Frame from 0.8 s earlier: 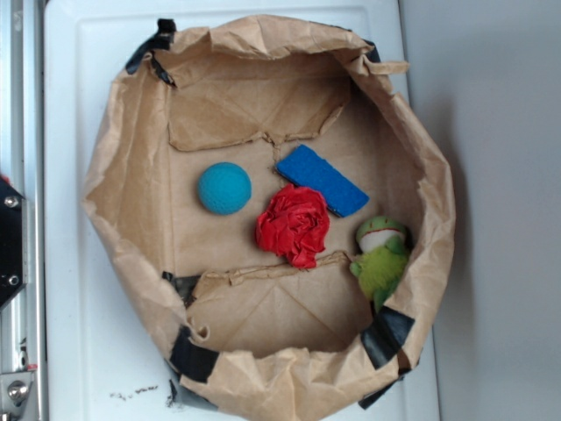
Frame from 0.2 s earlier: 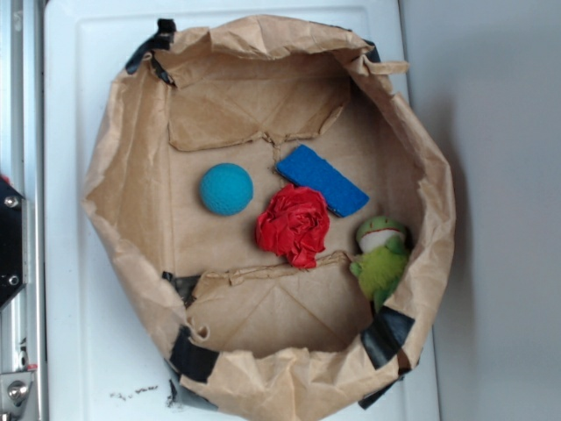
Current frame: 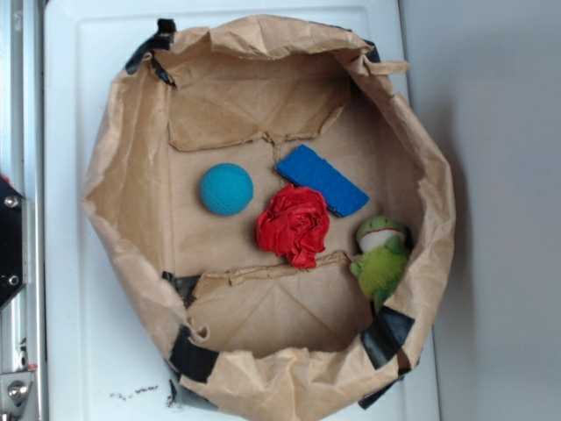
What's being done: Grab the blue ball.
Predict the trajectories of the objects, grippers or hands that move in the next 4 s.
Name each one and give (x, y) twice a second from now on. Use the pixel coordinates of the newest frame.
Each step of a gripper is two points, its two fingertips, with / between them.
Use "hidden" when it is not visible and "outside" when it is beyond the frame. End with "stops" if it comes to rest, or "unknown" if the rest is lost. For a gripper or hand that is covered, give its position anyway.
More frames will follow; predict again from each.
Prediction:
robot's right gripper: outside outside (124, 202)/(123, 339) (293, 180)/(269, 280) (310, 169)/(286, 262) (280, 161)/(256, 246) (243, 177)/(218, 252) (270, 182)/(256, 242) (276, 197)/(263, 246)

